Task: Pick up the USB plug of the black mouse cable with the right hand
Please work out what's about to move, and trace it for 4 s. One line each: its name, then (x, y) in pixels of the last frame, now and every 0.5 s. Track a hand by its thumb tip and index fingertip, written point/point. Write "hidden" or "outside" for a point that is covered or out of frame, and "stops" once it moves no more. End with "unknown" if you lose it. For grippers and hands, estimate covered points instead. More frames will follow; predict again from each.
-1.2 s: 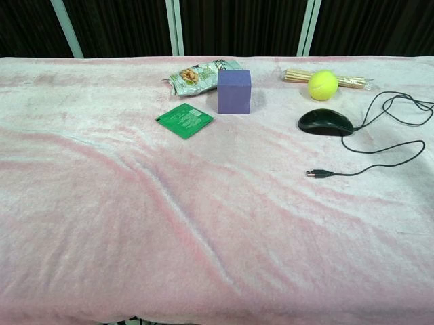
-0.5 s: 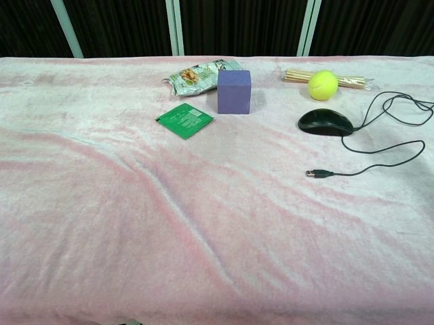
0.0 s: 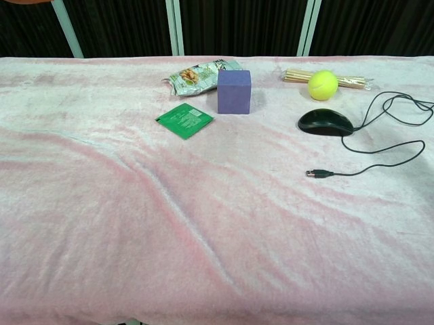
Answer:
black USB plug: (319, 174) (319, 174) (319, 174) (319, 174) (318, 173) (318, 172) (317, 173) (317, 158) (357, 87)
right robot hand: outside outside (385, 178)/(357, 131) (344, 179)/(330, 153) (326, 177)/(320, 163) (324, 176)/(321, 166) (322, 177)/(321, 167) (323, 163)/(322, 154) (364, 97)/(362, 85)

